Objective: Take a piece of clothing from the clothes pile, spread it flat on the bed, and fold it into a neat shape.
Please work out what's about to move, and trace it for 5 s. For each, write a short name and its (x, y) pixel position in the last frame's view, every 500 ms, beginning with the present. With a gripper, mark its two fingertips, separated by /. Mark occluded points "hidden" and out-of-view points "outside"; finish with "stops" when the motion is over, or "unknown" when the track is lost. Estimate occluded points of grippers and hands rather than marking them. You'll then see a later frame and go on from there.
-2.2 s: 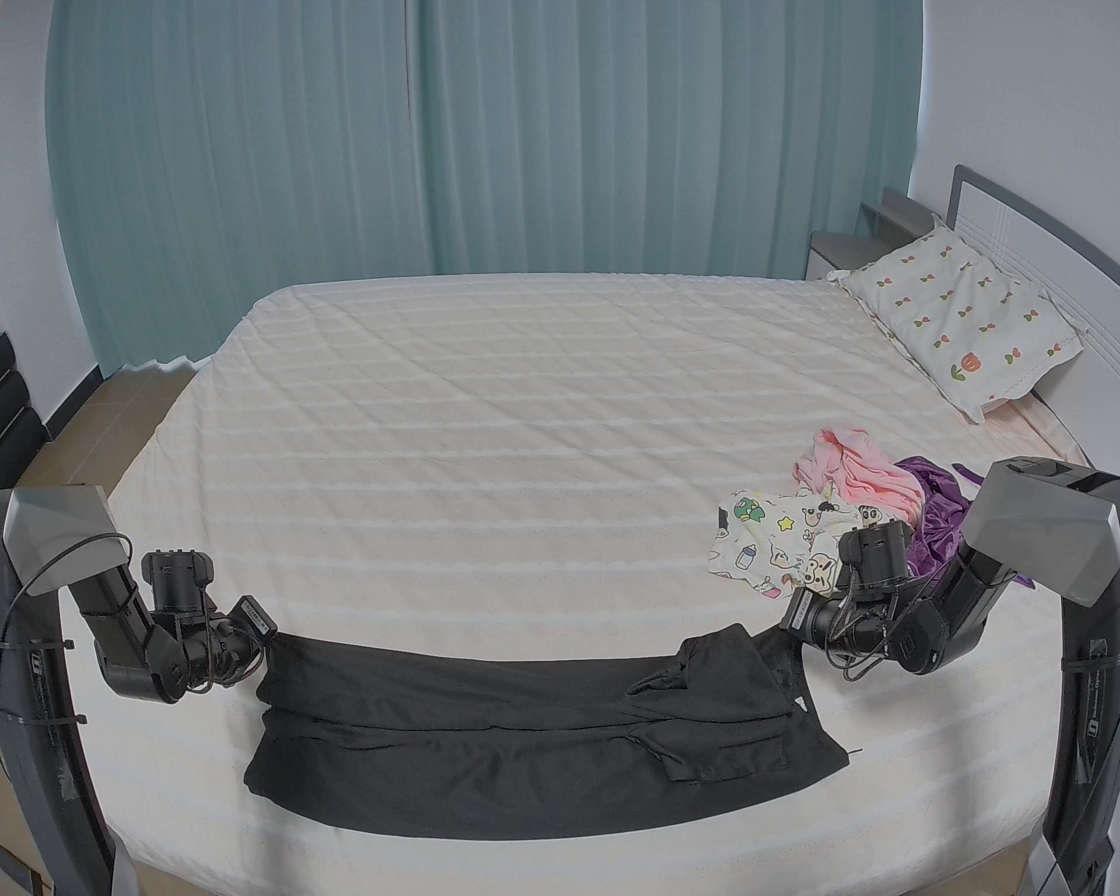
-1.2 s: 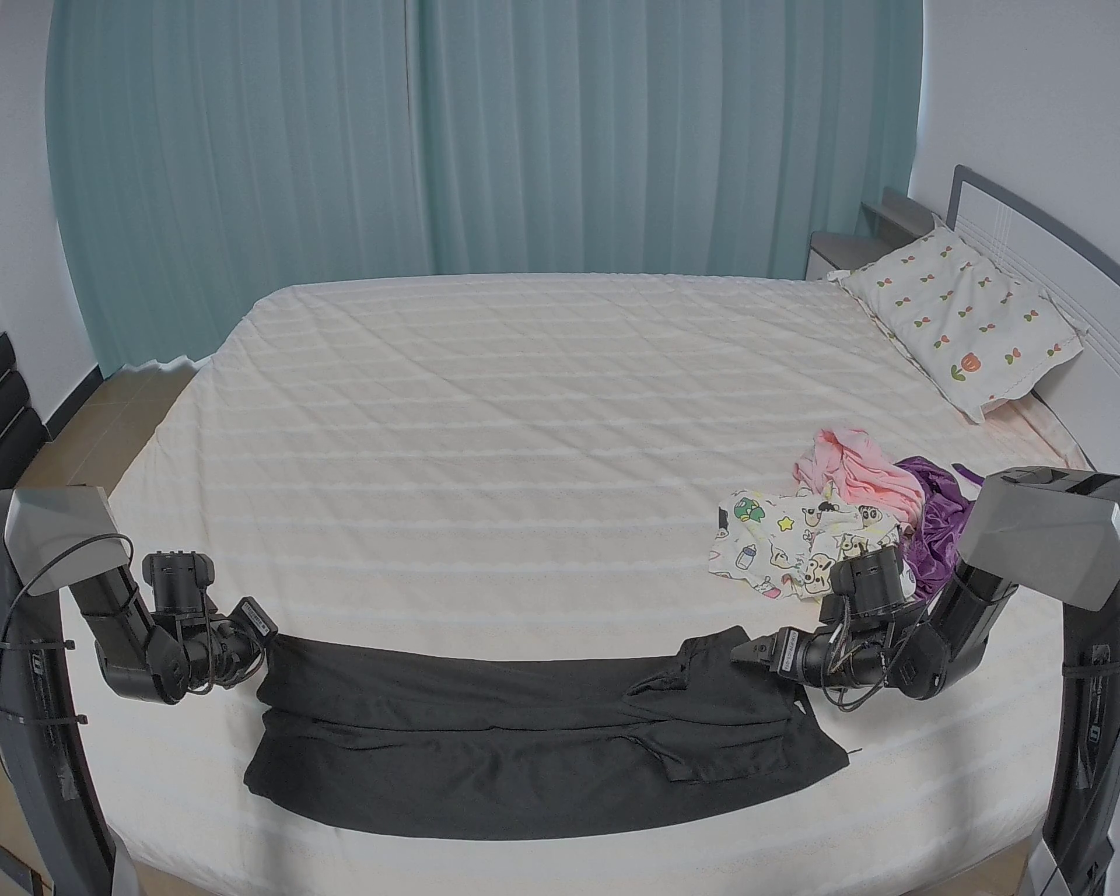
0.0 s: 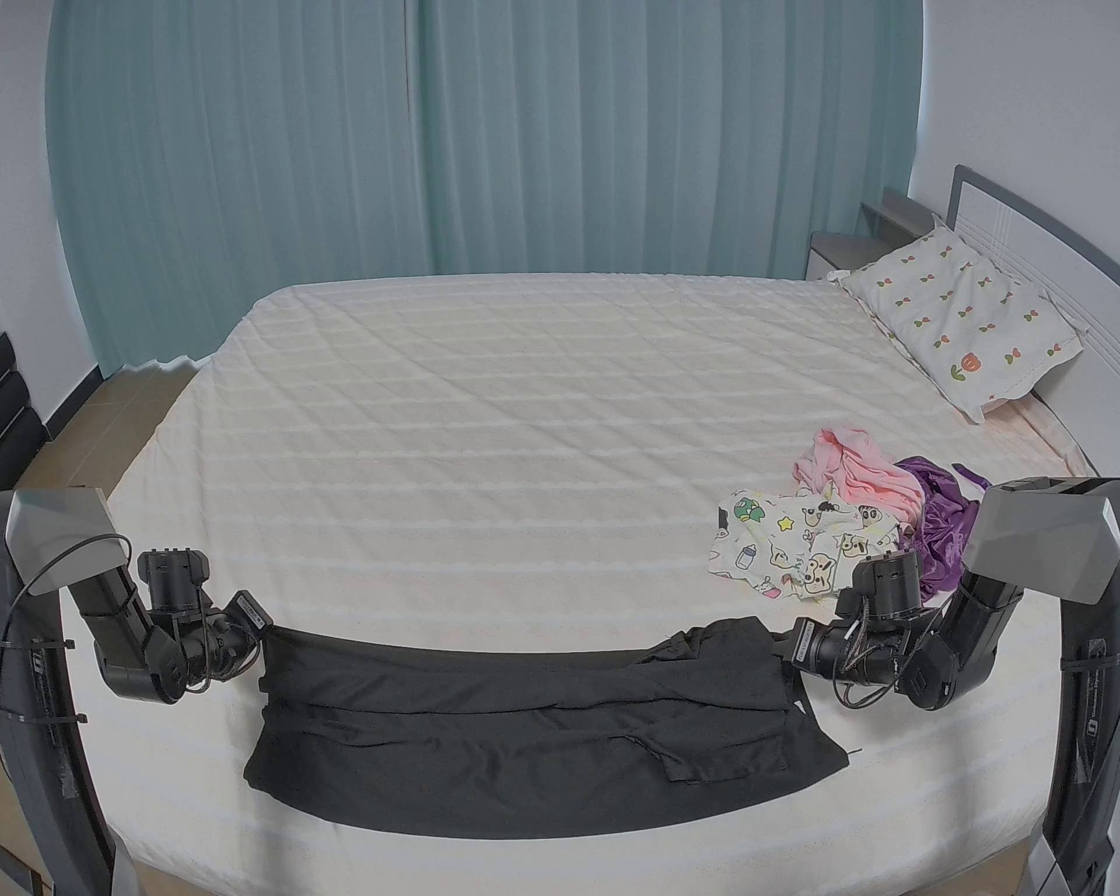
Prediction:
robot's left gripper: (265, 626)/(268, 624) (259, 644)/(285, 614) (264, 680)/(310, 637) (267, 693)/(299, 671) (273, 692)/(277, 690) (262, 691)/(265, 689) (234, 703)/(286, 668) (243, 639)/(289, 595) (283, 643)/(295, 635) (286, 638)/(288, 636) (279, 626)/(282, 623)
robot's right gripper: (777, 647)/(780, 648) (774, 654)/(777, 655) (773, 664)/(776, 666) (774, 663)/(777, 665) (781, 671)/(784, 673) (787, 671)/(790, 672) (769, 647)/(820, 672) (770, 628)/(820, 658) (760, 620)/(810, 650) (751, 627)/(799, 653) (777, 622)/(781, 624)

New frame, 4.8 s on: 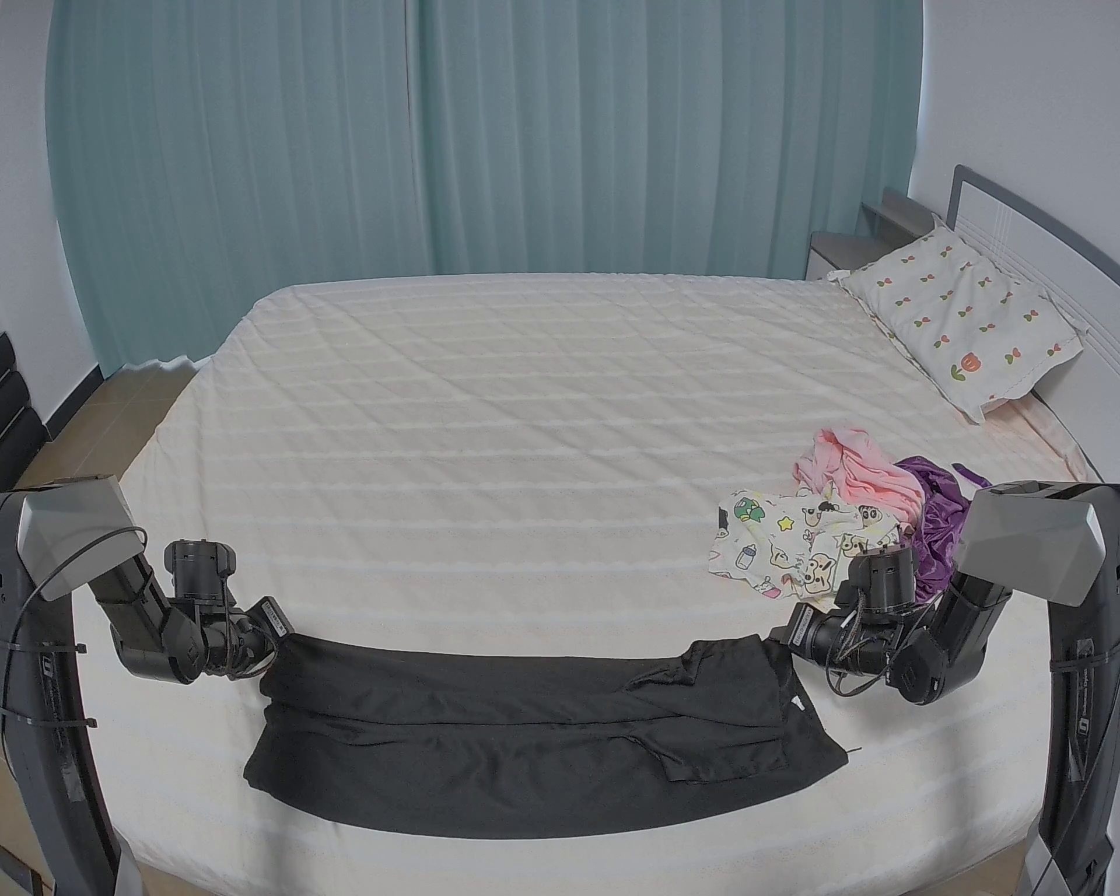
robot's left gripper: (281, 636)/(284, 634) (279, 629)/(281, 626) (259, 654)/(302, 608) (260, 640)/(294, 586) stops
robot's right gripper: (774, 631)/(778, 634) (784, 621)/(787, 624) (767, 586)/(816, 621) (665, 625)/(729, 651) (627, 654)/(697, 671) (609, 656)/(685, 664) (618, 678)/(696, 673) (602, 647)/(679, 653) (593, 615)/(667, 635) (590, 615)/(662, 636) (595, 598)/(668, 623)

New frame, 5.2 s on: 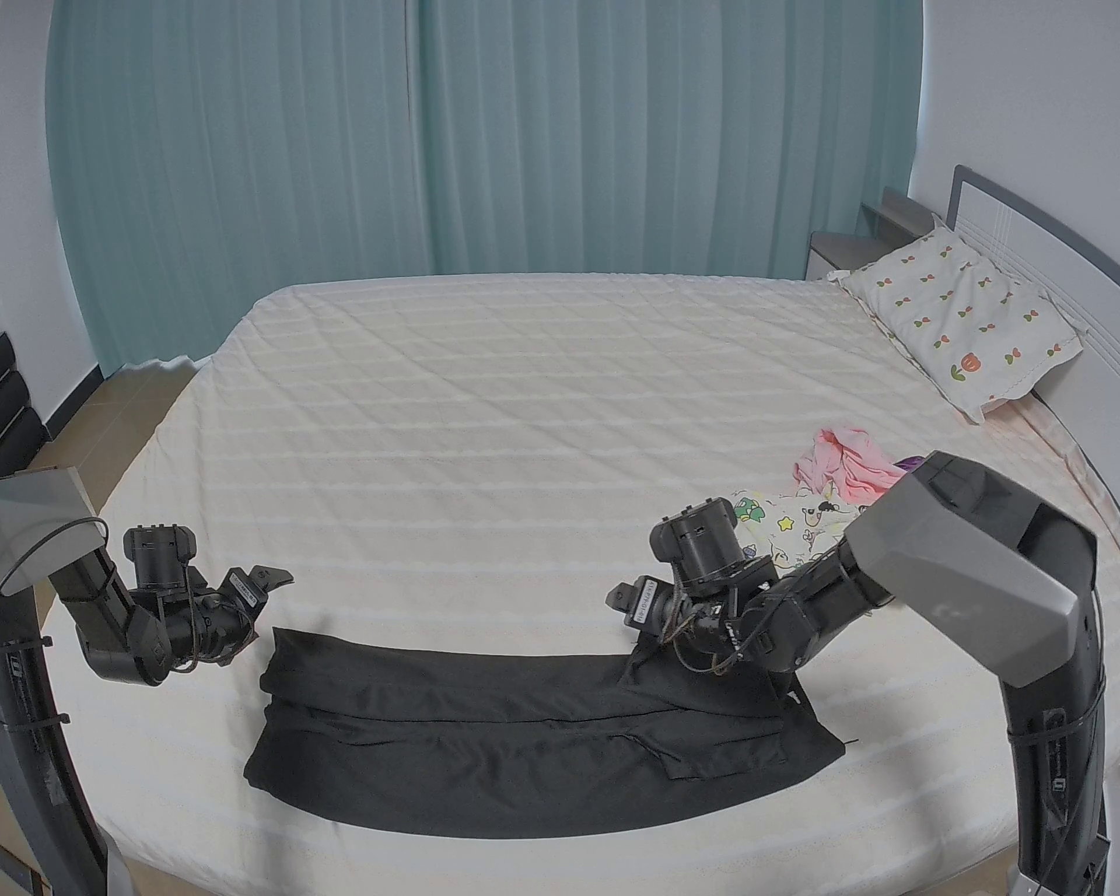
black garment: (541, 733) (541, 725) (539, 684) (537, 651) stops
robot's left gripper: (255, 632)/(289, 578) (252, 662)/(290, 607) (248, 728)/(292, 679) (242, 720)/(293, 677) (264, 705)/(298, 680) (277, 716)/(280, 714) (244, 724)/(297, 685) (249, 652)/(299, 612) (271, 643)/(327, 622) (284, 633)/(339, 614) (299, 643)/(351, 622)
robot's right gripper: (617, 597)/(691, 623) (684, 622)/(756, 653) (747, 628)/(801, 673) (749, 651)/(801, 695) stops

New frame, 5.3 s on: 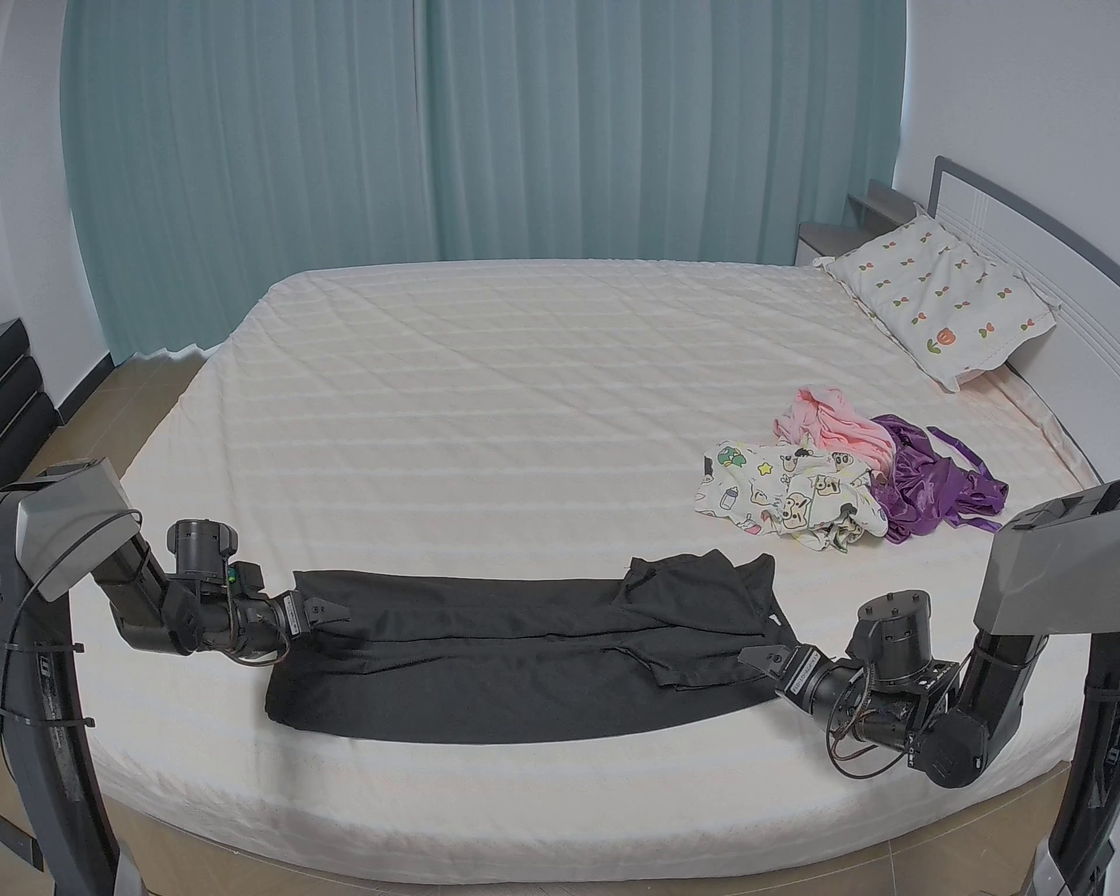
black garment: (534, 653) (534, 653) (534, 653) (534, 653) (534, 653) (531, 653) (527, 655) (527, 655) (524, 656) (503, 657) (475, 658)
robot's left gripper: (296, 636)/(346, 614) (295, 628)/(347, 607) (282, 635)/(331, 613) (302, 631)/(347, 609) (310, 631)/(343, 616) (302, 623)/(305, 622) (291, 617)/(293, 616) (294, 619)/(296, 618) (290, 617)/(293, 616) (259, 608)/(261, 606) (202, 591)/(204, 589)

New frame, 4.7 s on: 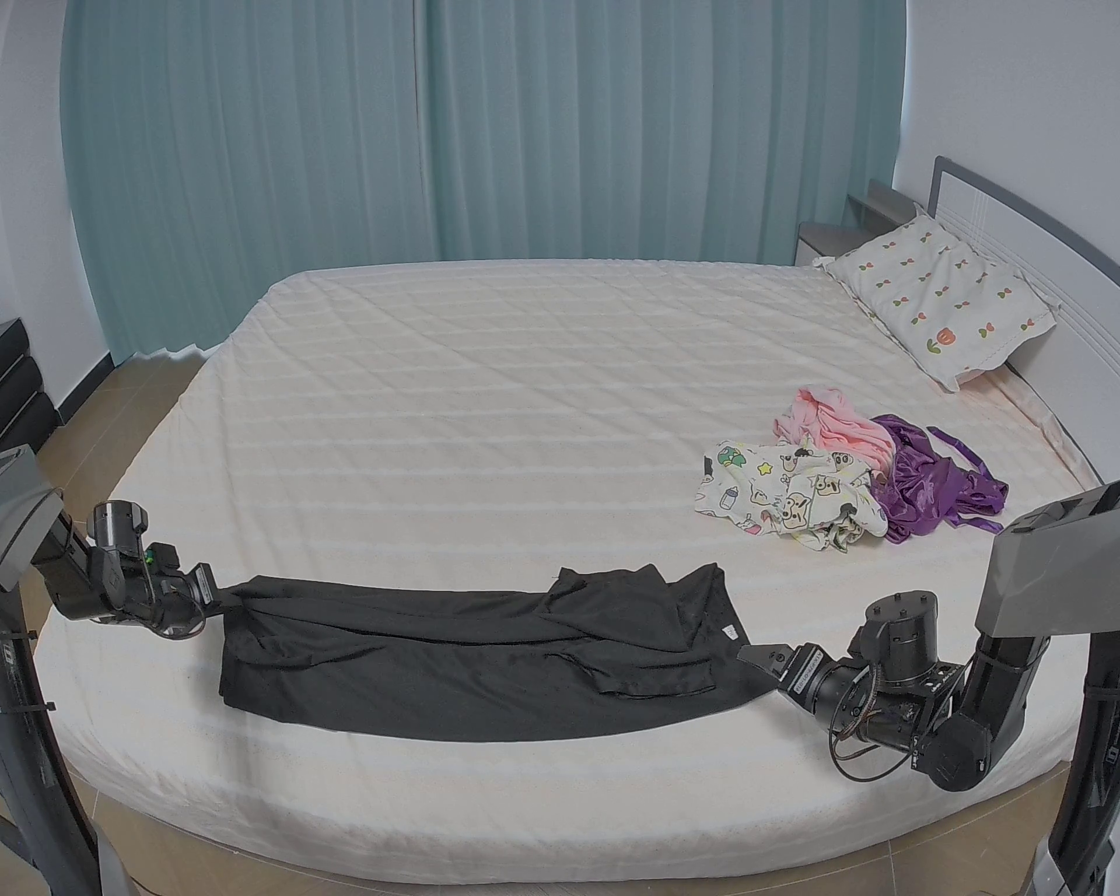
black garment: (490, 658) (472, 658) (480, 658) (465, 658) (440, 658) (409, 658) (372, 660) (370, 661) (381, 655) (405, 646) (429, 637)
robot's left gripper: (235, 605)/(238, 603) (210, 589)/(212, 587) (280, 580)/(284, 577) (349, 596)/(352, 593) (411, 586)/(415, 583) (470, 593)/(475, 590) (458, 596)/(478, 579) (434, 597)/(493, 537) (378, 653)/(429, 585) (333, 650)/(364, 570) (300, 630)/(323, 550)
robot's right gripper: (745, 650)/(794, 694) (744, 648)/(793, 692) (746, 646)/(794, 690) (746, 645)/(794, 689) (746, 645)/(794, 689) (745, 646)/(793, 690) (743, 648)/(792, 692) (743, 650)/(792, 694) (743, 653)/(792, 696) (738, 654)/(788, 695) (671, 669)/(739, 693)

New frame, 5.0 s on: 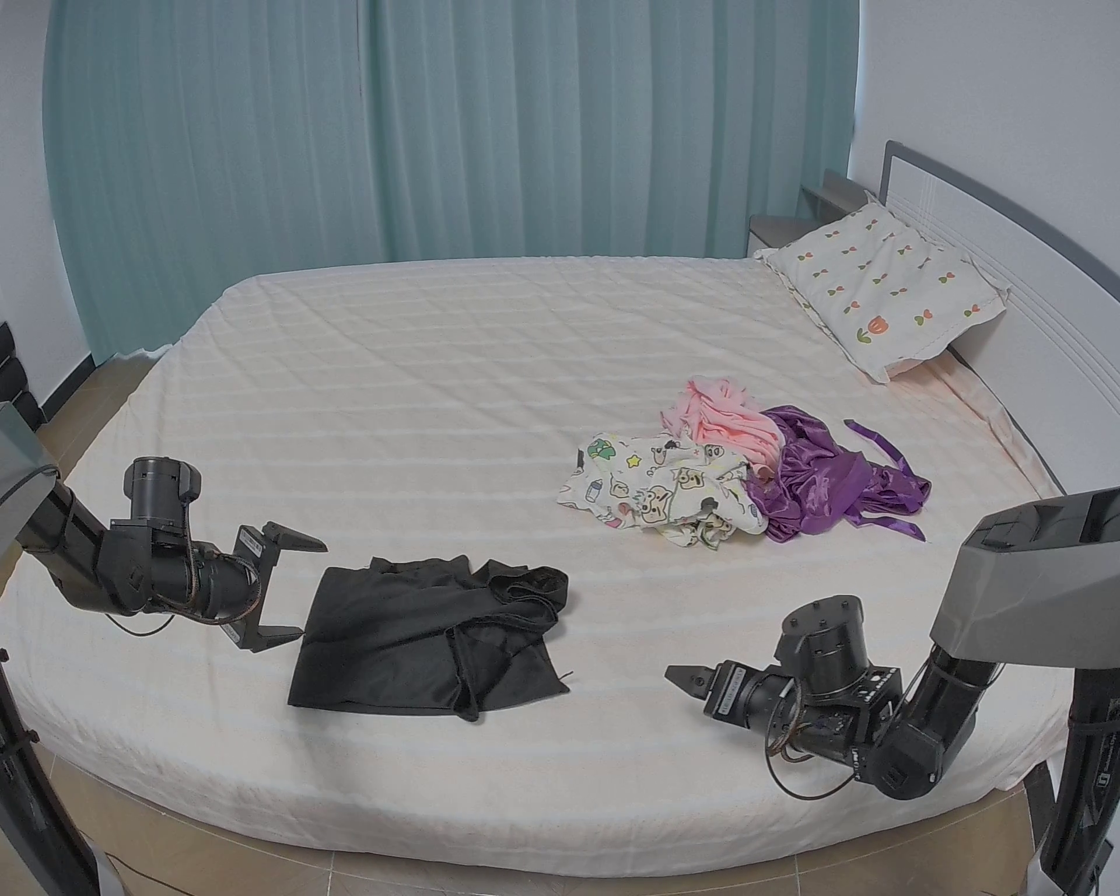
black garment: (429, 637) (488, 643) (523, 649) (523, 649) (532, 649) (535, 649) (535, 666) (535, 683) (556, 691) (583, 698) (585, 700)
robot's right gripper: (671, 669)/(739, 693) (594, 662)/(677, 664) (546, 656)/(634, 641) (600, 666)/(681, 645) (678, 651)/(758, 640) (686, 665)/(764, 654) (660, 611)/(736, 620) (626, 597)/(700, 614) (626, 604)/(699, 618) (642, 611)/(717, 612) (696, 608)/(701, 608)

